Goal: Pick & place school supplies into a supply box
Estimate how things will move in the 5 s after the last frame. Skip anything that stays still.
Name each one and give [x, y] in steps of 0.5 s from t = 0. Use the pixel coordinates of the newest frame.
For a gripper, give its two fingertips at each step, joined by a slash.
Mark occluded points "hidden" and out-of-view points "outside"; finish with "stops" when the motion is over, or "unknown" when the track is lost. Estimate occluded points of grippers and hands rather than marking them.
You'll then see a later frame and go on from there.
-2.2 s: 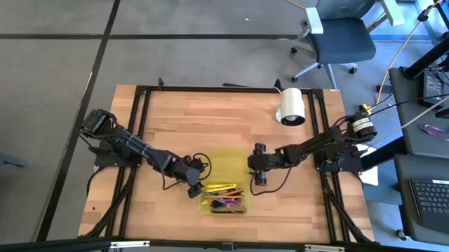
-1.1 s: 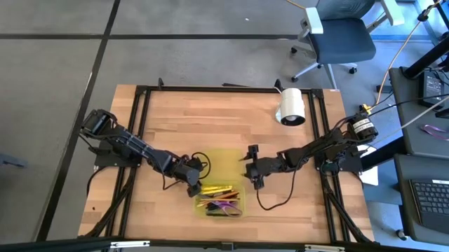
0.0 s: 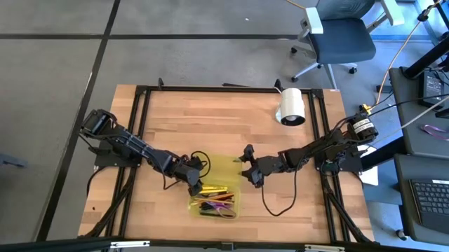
translucent yellow supply box: [217, 185] [217, 186] [216, 186] [215, 185] [214, 183] [213, 179] [213, 177] [215, 182] [217, 186] stops
robot's left gripper: [197, 173]/[203, 184] [202, 173]/[206, 185] [201, 172]/[206, 184] [199, 172]/[205, 182] [197, 169]/[203, 179] [196, 163]/[202, 174] [199, 156]/[204, 168] [202, 161]/[205, 173] [208, 173]/[206, 186] [210, 173]/[206, 186] [207, 177]/[198, 188]

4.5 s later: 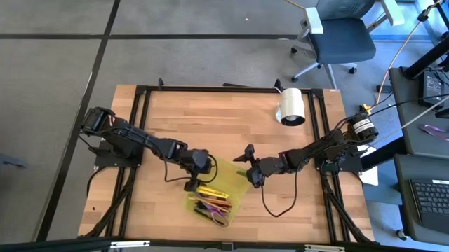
translucent yellow supply box: [217, 188] [214, 185] [212, 183] [210, 181] [219, 174] [226, 168] [225, 171] stops
robot's left gripper: [210, 173]/[206, 186] [207, 177]/[198, 188] [205, 167]/[198, 178] [205, 162]/[200, 174] [211, 157]/[208, 169] [216, 152]/[216, 164] [216, 153]/[216, 165] [218, 157]/[218, 169] [218, 156]/[218, 168] [212, 152]/[212, 164] [213, 154]/[211, 166]
robot's right gripper: [236, 170]/[233, 159] [236, 170]/[233, 158] [236, 168]/[234, 156] [246, 165]/[250, 154] [251, 177]/[254, 168] [253, 164]/[258, 158] [251, 168]/[255, 161] [250, 164]/[253, 158] [251, 162]/[252, 160] stops

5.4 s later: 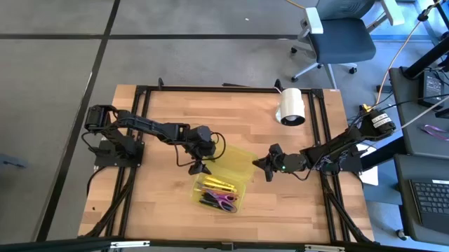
translucent yellow supply box: [224, 177] [225, 180] [226, 183] [228, 188] [232, 194] [236, 188] [238, 182] [238, 185] [236, 191] [235, 194] [235, 196]
robot's left gripper: [215, 162]/[211, 173] [207, 165]/[205, 174] [204, 169]/[202, 176] [201, 161]/[199, 168] [205, 142]/[205, 153] [214, 132]/[215, 144] [221, 148]/[221, 159] [225, 160]/[224, 171] [226, 160]/[225, 171] [226, 162]/[225, 174] [232, 181]/[230, 192]
robot's right gripper: [252, 164]/[253, 164] [252, 164]/[252, 164] [252, 165]/[252, 165] [252, 165]/[252, 165] [250, 163]/[251, 162] [248, 158]/[248, 157] [249, 153]/[249, 152] [248, 157]/[248, 156] [247, 166]/[248, 159] [256, 182]/[255, 175] [265, 182]/[263, 175]

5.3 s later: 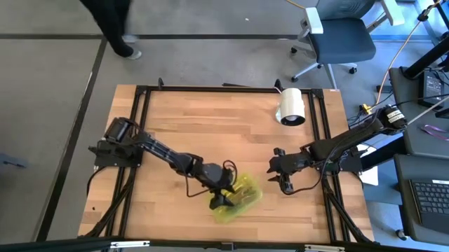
translucent yellow supply box: [235, 197] [234, 198] [229, 194] [224, 183] [224, 183] [226, 183] [228, 183] stops
robot's left gripper: [235, 193]/[234, 205] [230, 197]/[229, 210] [226, 194]/[221, 206] [217, 188]/[217, 202] [195, 198]/[203, 209] [198, 192]/[204, 204] [200, 176]/[205, 189] [201, 165]/[203, 179] [197, 165]/[200, 179] [193, 151]/[197, 165] [204, 140]/[204, 156]
robot's right gripper: [268, 181]/[267, 174] [267, 179]/[266, 172] [263, 177]/[262, 169] [263, 177]/[262, 169] [257, 175]/[256, 168] [251, 172]/[249, 165] [252, 182]/[250, 175] [254, 191]/[252, 184] [255, 189]/[253, 182] [263, 186]/[261, 178] [277, 172]/[274, 164]

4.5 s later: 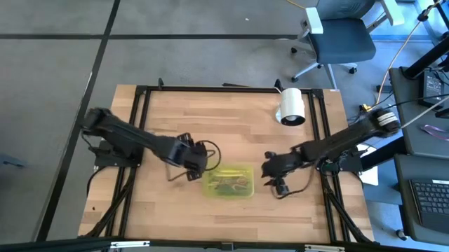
robot's left gripper: [193, 151]/[197, 165] [204, 140]/[204, 156] [187, 128]/[187, 141] [177, 122]/[179, 133] [176, 120]/[180, 129] stops
robot's right gripper: [263, 186]/[261, 178] [277, 172]/[274, 164] [280, 162]/[277, 155] [284, 152]/[282, 145] [283, 151]/[281, 145] [281, 140]/[281, 133] [281, 135]/[282, 128] stops

